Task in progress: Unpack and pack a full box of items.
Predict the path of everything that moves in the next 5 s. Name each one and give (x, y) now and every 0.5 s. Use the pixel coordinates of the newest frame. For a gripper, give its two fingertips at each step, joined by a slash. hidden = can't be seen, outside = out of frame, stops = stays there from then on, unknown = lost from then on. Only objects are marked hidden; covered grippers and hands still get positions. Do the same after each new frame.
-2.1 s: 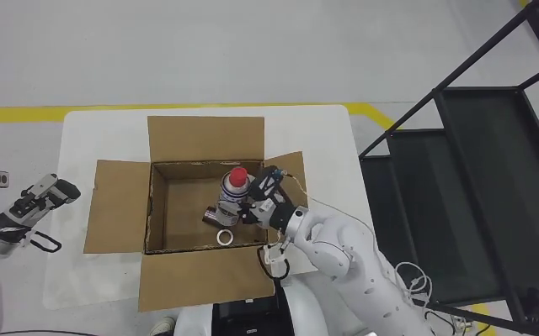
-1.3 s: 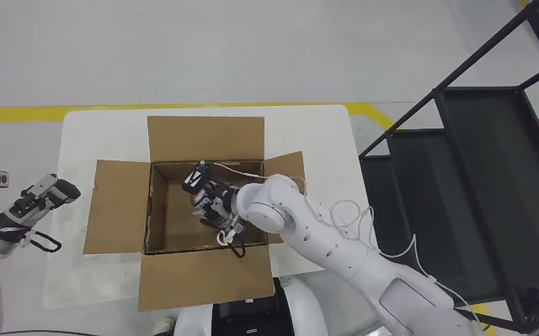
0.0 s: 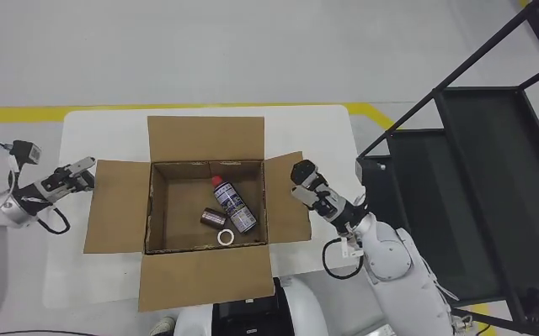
robot's left gripper: (98, 174)/(91, 160) (131, 176)/(118, 176) (164, 188)/(169, 189) (157, 186)/(167, 190) (153, 182)/(158, 189) (118, 172)/(108, 177) (110, 166)/(99, 168) (116, 153)/(107, 149) (112, 149)/(106, 143) (133, 136)/(121, 120) (152, 125)/(131, 112)
robot's right gripper: (294, 191)/(295, 165) (311, 186)/(318, 171) (284, 205)/(293, 191) (229, 223)/(245, 200) (236, 229)/(251, 201) (267, 269)/(283, 247) (255, 292)/(260, 266) (247, 245)/(249, 226) (239, 241)/(245, 220) stops

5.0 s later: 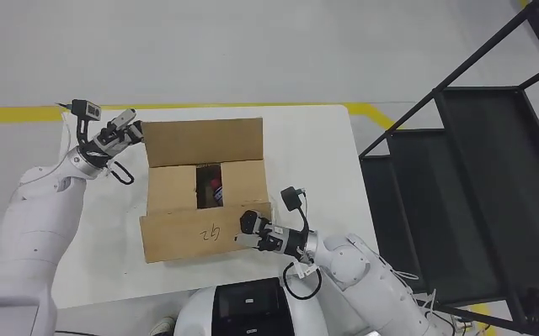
clear packing tape strip: (274, 220) (274, 220) (274, 220) (274, 220) (274, 220) (273, 227) (275, 224) (287, 212) (300, 204) (306, 199) (302, 193)
robot's left gripper: (152, 125)/(131, 112) (153, 152)/(115, 142) (162, 197)/(140, 188) (161, 204)/(151, 197) stops
robot's right gripper: (236, 239)/(242, 218) (235, 234)/(245, 213) (236, 228)/(255, 210) (254, 221)/(273, 202) (261, 252)/(277, 233) (249, 267)/(266, 257) (247, 256)/(263, 256) (275, 226)/(286, 231) (296, 202)/(299, 212) (306, 193)/(299, 207) (305, 191)/(300, 197)

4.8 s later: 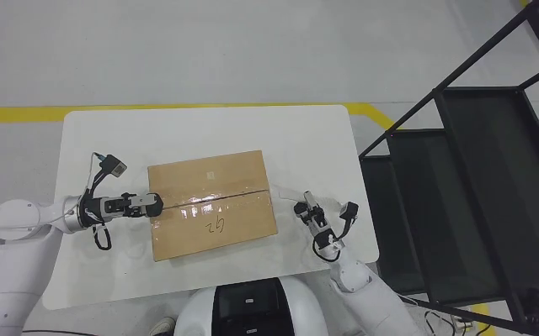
brown cardboard box: (211, 205) (211, 205) (211, 205) (207, 204) (203, 208) (199, 212) stops
clear packing tape strip: (307, 198) (294, 186) (282, 174) (266, 173) (256, 183) (246, 197) (241, 203) (238, 204) (235, 204) (225, 206) (215, 208)
robot's left gripper: (161, 204)/(153, 199) (161, 204)/(153, 199) (164, 205)/(157, 199) (163, 205)/(156, 199) (163, 205)/(157, 199) (161, 203)/(156, 197) (160, 203)/(154, 197) (154, 194)/(139, 185) (127, 180)/(94, 169) (120, 180)/(83, 169) (118, 179)/(81, 168)
robot's right gripper: (307, 191)/(299, 203) (311, 183)/(311, 183) (283, 164)/(283, 164) (252, 178)/(252, 178) (239, 187)/(239, 187) (222, 201)/(223, 201) (218, 203)/(218, 203) (204, 212)/(227, 197) (194, 209)/(226, 188) (170, 227)/(201, 195) (152, 231)/(186, 201)

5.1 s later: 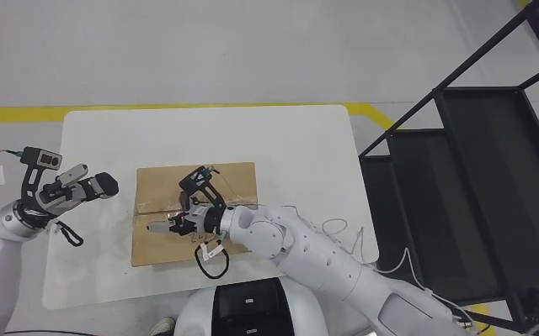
clear packing tape strip: (213, 208) (207, 209) (202, 211) (199, 212) (196, 213) stops
robot's left gripper: (118, 179)/(81, 168) (119, 180)/(83, 169) (116, 177)/(77, 166) (72, 158)/(8, 147) (98, 175)/(49, 163) (109, 213)/(98, 201) (134, 213)/(137, 205) (131, 223)/(137, 220) (128, 226)/(131, 225) (138, 227)/(138, 227) (137, 229)/(138, 229)
robot's right gripper: (147, 229)/(182, 198) (138, 232)/(174, 199) (137, 236)/(167, 205) (131, 240)/(162, 213) (159, 236)/(191, 207) (201, 240)/(221, 203) (227, 239)/(237, 206) (231, 243)/(239, 209) (231, 244)/(240, 210) (233, 243)/(241, 210) (235, 241)/(243, 210)

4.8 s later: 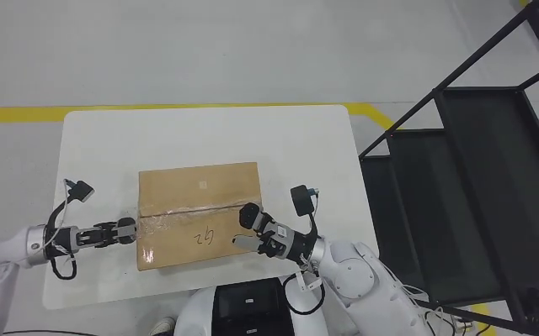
robot's left gripper: (139, 229)/(139, 229) (136, 231)/(136, 232) (136, 234)/(136, 234) (135, 215)/(135, 215) (133, 215)/(133, 215) (125, 231)/(136, 235) (129, 237)/(136, 242) (140, 237)/(142, 241) (142, 239)/(135, 241) (149, 233)/(145, 229) (152, 231)/(157, 230)
robot's right gripper: (234, 242)/(242, 210) (233, 242)/(241, 211) (232, 240)/(241, 210) (234, 239)/(243, 210) (224, 255)/(233, 220) (218, 257)/(229, 221) (220, 254)/(230, 220) (223, 253)/(232, 219) stops

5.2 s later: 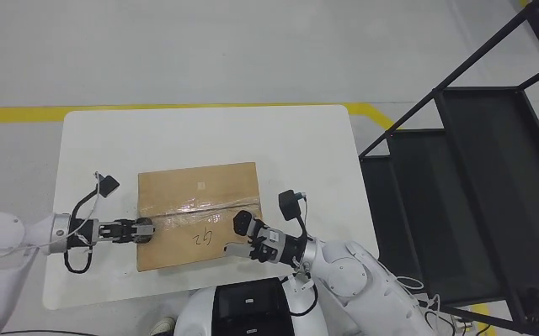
robot's left gripper: (155, 230)/(157, 230) (159, 223)/(159, 223) (158, 211)/(158, 211) (141, 208)/(141, 208) (141, 213)/(141, 213) (140, 220)/(140, 220) (138, 223)/(138, 223) (138, 219)/(138, 219) (115, 208)/(112, 201) (159, 214)/(141, 206) (170, 204)/(168, 195)
robot's right gripper: (226, 250)/(236, 218) (226, 250)/(236, 218) (224, 249)/(235, 218) (222, 248)/(235, 217) (222, 247)/(235, 217) (221, 247)/(234, 218) (221, 246)/(234, 218) (222, 246)/(235, 218) (219, 248)/(233, 217) (226, 237)/(234, 213) (234, 239)/(242, 215)

